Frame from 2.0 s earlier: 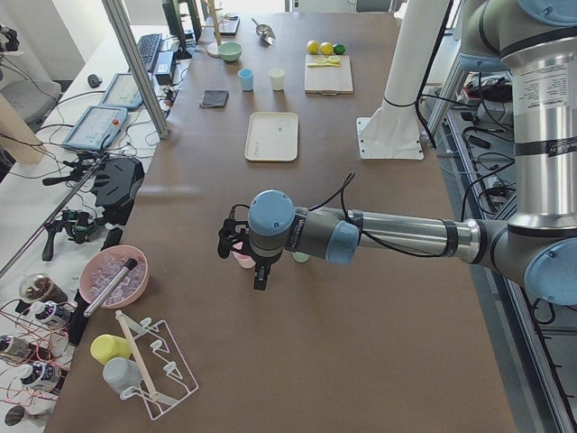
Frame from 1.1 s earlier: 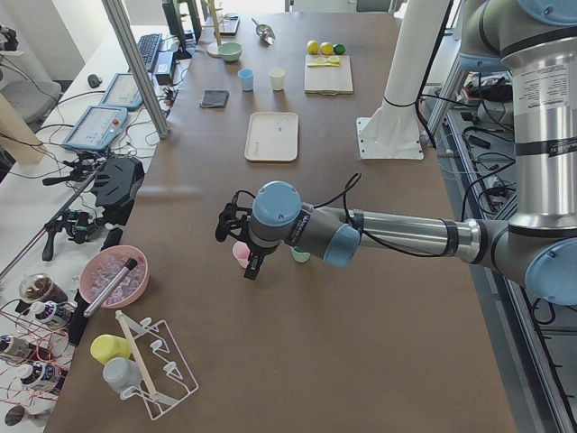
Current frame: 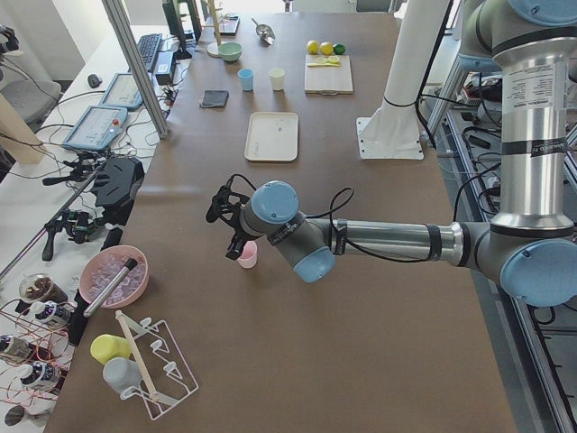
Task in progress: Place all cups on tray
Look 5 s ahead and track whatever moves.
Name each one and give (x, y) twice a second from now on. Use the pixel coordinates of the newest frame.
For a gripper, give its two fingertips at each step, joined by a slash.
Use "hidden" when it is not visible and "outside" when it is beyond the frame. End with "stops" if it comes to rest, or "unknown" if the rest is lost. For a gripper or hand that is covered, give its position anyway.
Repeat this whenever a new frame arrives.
green cup: hidden hidden hidden (301, 250) (298, 240) (287, 210) (276, 177) (275, 146) (278, 125) (288, 130) (297, 134)
robot's left gripper: (231, 249)/(245, 221) (261, 251)/(270, 223) (277, 258)/(285, 233) (295, 266)/(302, 246) (300, 259)/(302, 253) (294, 229)/(294, 229) (273, 184)/(273, 184) (265, 144)/(265, 144) (276, 128)/(276, 128) (287, 126)/(287, 126) (297, 135)/(297, 135)
robot's right gripper: (286, 8)/(284, 2) (284, 27)/(284, 20) (282, 38)/(283, 29) (282, 40)/(283, 31) (284, 43)/(284, 33) (286, 52)/(286, 42) (282, 67)/(282, 59) (279, 71)/(279, 64) (274, 67)/(275, 61) (273, 71)/(274, 65) (275, 76)/(276, 70)

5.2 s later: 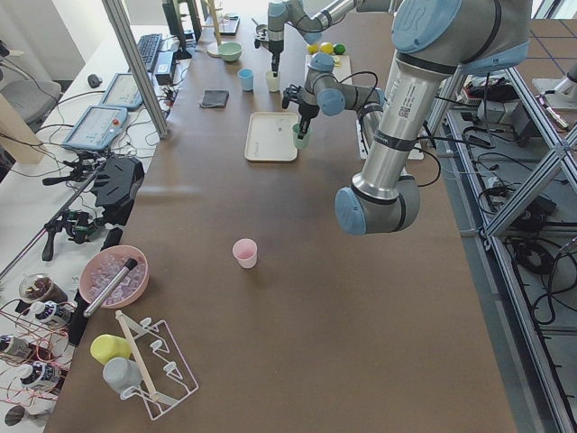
green cup: (301, 136) (289, 136) (278, 136) (277, 141) stops
cream cup: (273, 81) (273, 81) (273, 80) (274, 77) (276, 78) (278, 87) (280, 96) (281, 104) (281, 113) stops
robot's left gripper: (299, 138)/(299, 138) (287, 130)/(287, 130) (276, 138)/(276, 138) (274, 146)/(274, 145) (275, 148)/(277, 139) (257, 139)/(261, 121) (223, 156)/(233, 138) (202, 204)/(218, 186) (192, 242)/(210, 222) (198, 257)/(215, 236) (218, 273)/(231, 250)
robot's right gripper: (275, 77)/(276, 72) (275, 76)/(276, 74) (275, 76)/(276, 74) (277, 73)/(277, 73) (277, 69)/(277, 69) (276, 72)/(276, 71) (281, 90)/(281, 89) (281, 100)/(281, 100) (282, 108)/(282, 108) (282, 113)/(284, 109) (277, 107)/(282, 98)

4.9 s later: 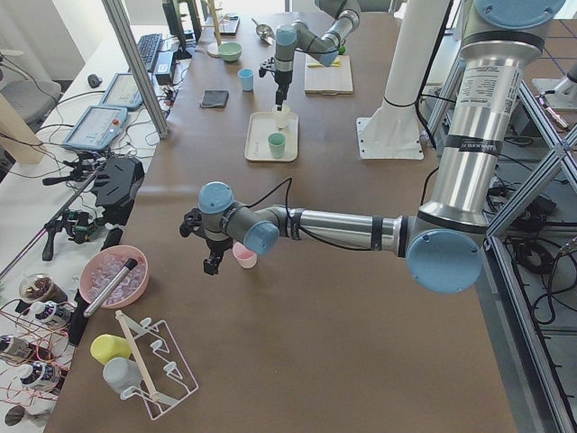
pink cup: (245, 253) (245, 253) (247, 250) (248, 239) (247, 201) (246, 163) (247, 144) (250, 133) (253, 132) (256, 134) (259, 137)
robot's left gripper: (216, 272)/(229, 249) (229, 272)/(240, 249) (239, 273)/(247, 255) (244, 246)/(244, 245) (246, 201)/(246, 200) (242, 164)/(242, 163) (246, 148)/(246, 148) (248, 138)/(248, 138) (248, 139)/(248, 139) (254, 143)/(255, 143) (258, 145)/(258, 144)
robot's right gripper: (279, 110)/(283, 100) (269, 90)/(273, 81) (262, 64)/(264, 55) (258, 57)/(258, 47) (253, 62)/(253, 51) (244, 70)/(244, 63) (247, 75)/(247, 70) (248, 74)/(248, 74) (252, 69)/(252, 69) (262, 89)/(262, 88) (264, 99)/(264, 98)

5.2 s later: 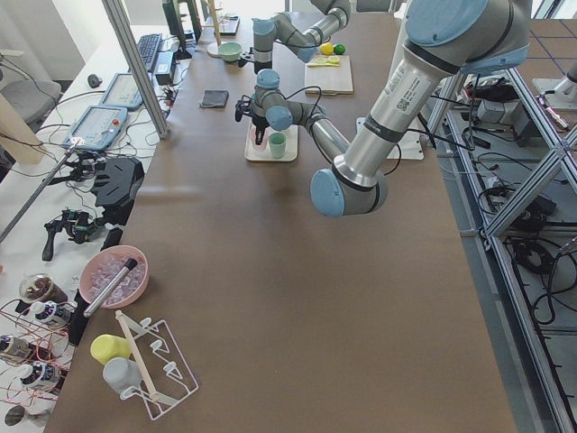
robot's left gripper: (258, 145)/(258, 144) (259, 145)/(259, 145) (258, 145)/(258, 145) (258, 145)/(258, 145) (258, 148)/(259, 140) (253, 145)/(256, 129) (247, 158)/(252, 140) (228, 202)/(241, 182) (235, 287)/(251, 259) (250, 329)/(262, 294) (253, 336)/(264, 301)
robot's right gripper: (263, 100)/(263, 100) (263, 107)/(263, 106) (264, 112)/(265, 111) (264, 115)/(265, 114) (260, 114)/(264, 107) (254, 101)/(261, 92) (268, 66)/(270, 55) (273, 30)/(272, 19) (290, 4)/outside (297, 1)/outside (293, 0)/outside

